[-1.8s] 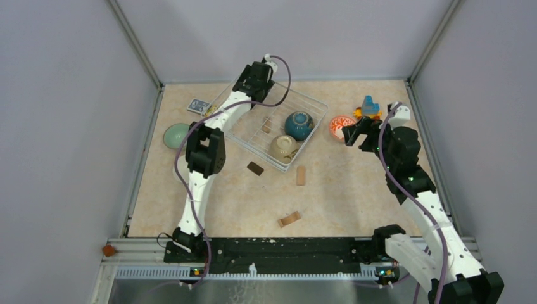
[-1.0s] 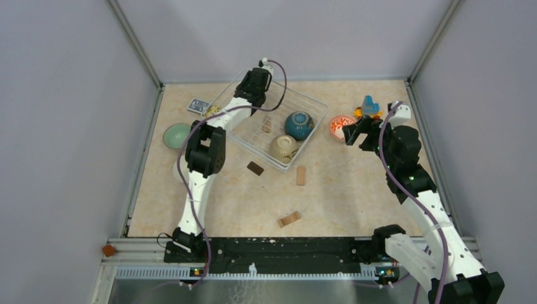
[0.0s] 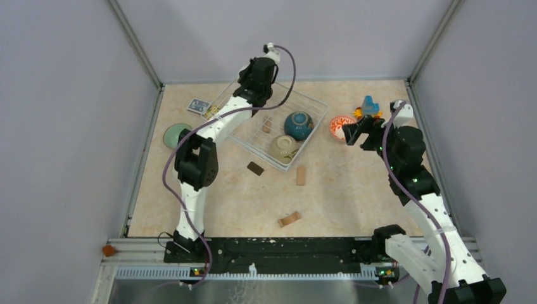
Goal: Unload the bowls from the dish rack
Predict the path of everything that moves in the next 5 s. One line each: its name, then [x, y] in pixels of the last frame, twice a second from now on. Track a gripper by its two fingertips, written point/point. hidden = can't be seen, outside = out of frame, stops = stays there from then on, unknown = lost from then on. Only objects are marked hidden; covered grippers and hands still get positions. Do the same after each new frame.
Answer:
white bowl: [252, 76] [286, 97] [317, 126] [328, 136] [340, 145] [353, 147] [360, 148] [366, 150] stops
robot's left gripper: [241, 74]/[241, 74] [271, 87]/[271, 87] [308, 126]/[308, 126] [314, 131]/[314, 131] [325, 135]/[332, 137] [303, 137]/[321, 142] [276, 127]/[298, 129] [273, 127]/[294, 129] [278, 117]/[297, 119] [270, 133]/[286, 137] [272, 139]/[275, 140]
robot's right gripper: [344, 125]/[366, 126] [339, 124]/[358, 125] [337, 128]/[353, 131] [341, 136]/[354, 140] [352, 149]/[353, 149] [366, 154]/[366, 154] [377, 159]/[377, 160] [375, 157]/[379, 162] [379, 144]/[389, 155] [358, 138]/[371, 143] [318, 136]/[332, 135]

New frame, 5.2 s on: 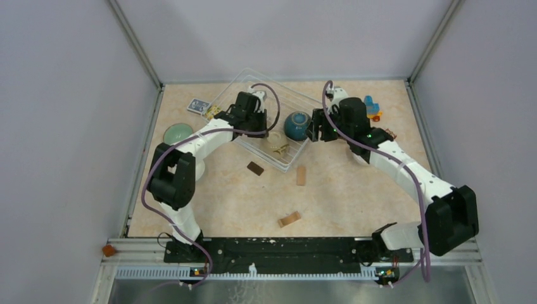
cream bowl with leaf pattern: [275, 144] [275, 145] [276, 145] [275, 144] [274, 143] [271, 140] [270, 137] [269, 135] [268, 134] [268, 136] [267, 139]
robot's left gripper: [265, 135]/[268, 135] [261, 138]/[267, 138] [260, 137]/[268, 138] [256, 133]/[264, 134] [251, 136]/[261, 136] [248, 136]/[258, 136] stops
robot's right gripper: [305, 131]/[319, 129] [283, 133]/[297, 129] [279, 138]/[293, 134] [275, 143]/[289, 139] [269, 143]/[286, 139] [265, 137]/[283, 138] [265, 132]/[283, 138] [265, 131]/[282, 138] [266, 133]/[281, 140] stops

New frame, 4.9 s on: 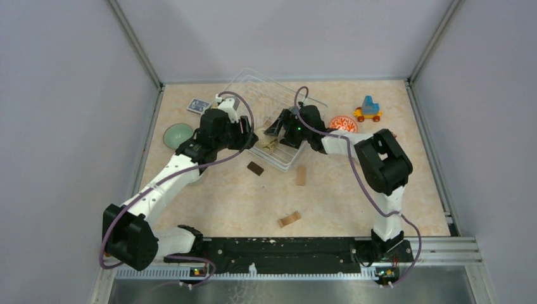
cream bowl with leaf pattern: [267, 139] [266, 139] [265, 139] [268, 139] [277, 139] [286, 136] [288, 134] [289, 135] [290, 138] stops
robot's right gripper: [266, 132]/[281, 141] [265, 136]/[280, 145] [265, 134]/[275, 141] [269, 133]/[280, 139] [279, 131]/[292, 135] [283, 124]/[299, 124] [280, 129]/[294, 120] [273, 139]/[290, 123] [273, 143]/[289, 128] [287, 127]/[308, 120] [284, 131]/[304, 126]

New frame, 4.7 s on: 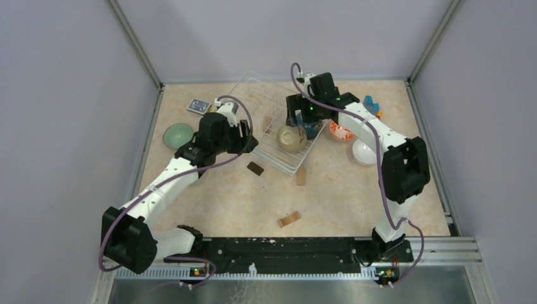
cream bowl with leaf pattern: [292, 139] [292, 139] [291, 138] [285, 135] [272, 134] [269, 140] [268, 140] [266, 139] [274, 128] [291, 119] [289, 135]
robot's left gripper: [244, 142]/[258, 142] [248, 144]/[260, 145] [248, 144]/[260, 144] [248, 144]/[260, 144] [248, 144]/[260, 144] [247, 143]/[260, 144] [245, 142]/[258, 142] [225, 136]/[243, 133] [217, 138]/[237, 133] [227, 138]/[245, 134] [234, 140]/[252, 138]
robot's right gripper: [287, 124]/[307, 119] [285, 133]/[305, 129] [286, 134]/[306, 132] [283, 134]/[299, 133] [272, 135]/[285, 133] [270, 140]/[281, 138] [275, 140]/[289, 137] [278, 140]/[282, 139] [285, 122]/[285, 122] [310, 101]/[310, 101] [294, 114]/[295, 114]

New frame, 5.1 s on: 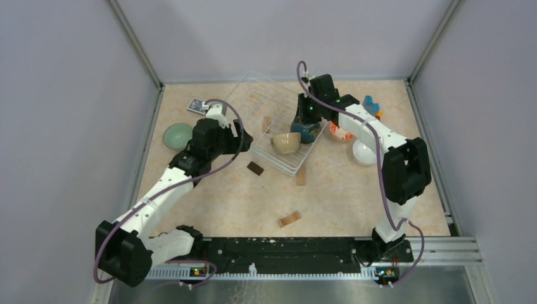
cream bowl with leaf pattern: [286, 143] [292, 147] [291, 147] [287, 136] [296, 123] [321, 129] [333, 166] [335, 157] [341, 152] stops
robot's left gripper: [234, 140]/[252, 138] [236, 140]/[254, 139] [236, 140]/[254, 140] [236, 140]/[254, 140] [236, 140]/[254, 139] [243, 139]/[259, 139] [261, 134]/[279, 135] [275, 126]/[296, 130] [287, 118]/[305, 121] [293, 121]/[308, 124] [287, 123]/[298, 125]
robot's right gripper: [294, 122]/[296, 122] [292, 132]/[304, 130] [296, 138]/[308, 135] [299, 141]/[300, 141] [301, 115]/[302, 115] [350, 134]/[351, 134] [349, 170]/[349, 170] [350, 160]/[350, 160] [352, 148]/[363, 153] [355, 134]/[371, 140] [344, 119]/[361, 122]

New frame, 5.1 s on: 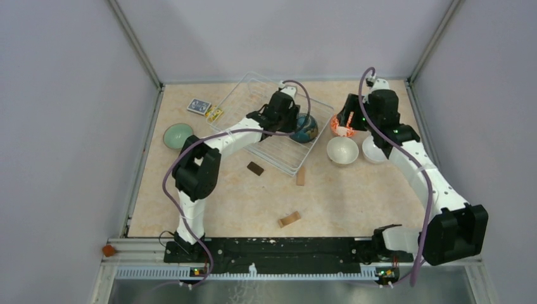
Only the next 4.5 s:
robot's left gripper: [284, 124]/[296, 126] [274, 137]/[286, 139] [281, 122]/[298, 124] [287, 121]/[302, 123] [289, 123]/[297, 124] [287, 126]/[295, 126] [286, 127]/[293, 128] [285, 130]/[290, 131] [279, 140]/[284, 140] [274, 147]/[279, 148]
robot's right gripper: [338, 116]/[355, 118] [312, 114]/[323, 113] [311, 114]/[322, 113] [315, 113]/[326, 112] [309, 112]/[321, 111] [304, 111]/[318, 110] [298, 111]/[314, 111] [298, 111]/[312, 114] [295, 115]/[303, 117] [293, 117]/[298, 118]

